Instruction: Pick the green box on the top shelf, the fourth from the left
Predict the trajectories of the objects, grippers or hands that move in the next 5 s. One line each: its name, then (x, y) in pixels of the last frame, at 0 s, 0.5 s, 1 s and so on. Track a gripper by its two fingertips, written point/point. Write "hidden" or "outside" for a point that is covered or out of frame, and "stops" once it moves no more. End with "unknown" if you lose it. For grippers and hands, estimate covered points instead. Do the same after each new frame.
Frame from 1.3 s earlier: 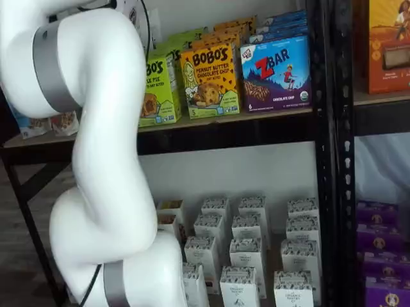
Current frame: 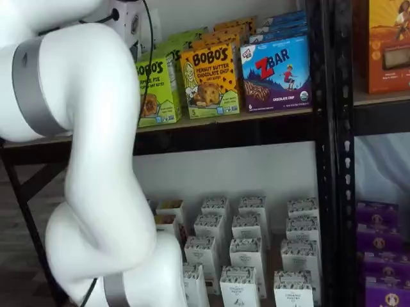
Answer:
robot gripper: (133, 73)/(146, 67) (133, 71)/(147, 65) (133, 68)/(147, 63) (135, 70)/(150, 65) (138, 74)/(153, 68) (139, 76)/(155, 71) (141, 78)/(156, 73) (142, 80)/(157, 74) (143, 81)/(158, 76) stops

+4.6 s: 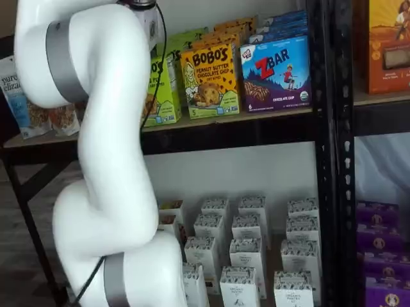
green Bobo's apple pie box: (153, 91) (153, 91) (153, 91) (153, 91) (153, 91) (154, 90) (154, 89) (154, 88) (153, 85) (151, 82) (150, 81)
robot gripper: (143, 82)/(159, 77) (144, 84)/(159, 78) (145, 85)/(160, 80) (145, 85)/(159, 80) (145, 85)/(157, 81) (146, 84)/(155, 81) (147, 84)/(154, 81) (145, 82)/(153, 79) (143, 79)/(151, 76) (140, 75)/(148, 72) (138, 74)/(147, 71)

